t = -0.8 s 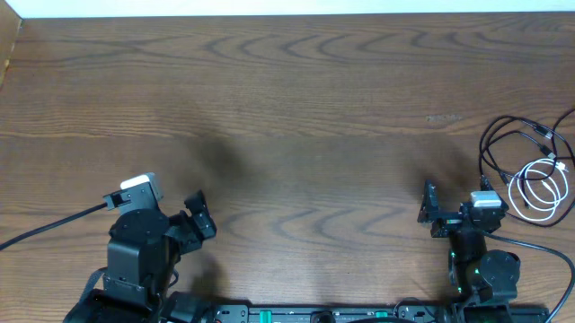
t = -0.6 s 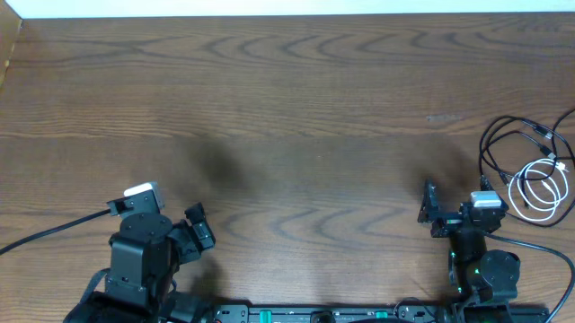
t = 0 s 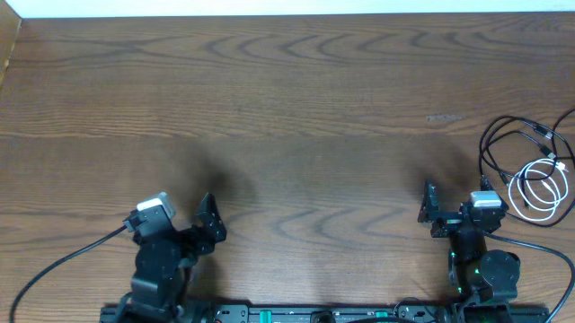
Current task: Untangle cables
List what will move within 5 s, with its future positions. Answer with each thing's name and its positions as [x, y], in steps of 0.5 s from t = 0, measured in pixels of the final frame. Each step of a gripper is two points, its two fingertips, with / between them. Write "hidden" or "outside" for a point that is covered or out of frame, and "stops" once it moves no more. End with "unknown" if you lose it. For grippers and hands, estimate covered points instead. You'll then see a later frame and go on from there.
robot's left gripper: [168, 205]/[211, 193] [182, 186]/[223, 182] [203, 181]/[248, 196] [208, 180]/[252, 197] [216, 180]/[258, 202] [221, 181]/[262, 204] stops

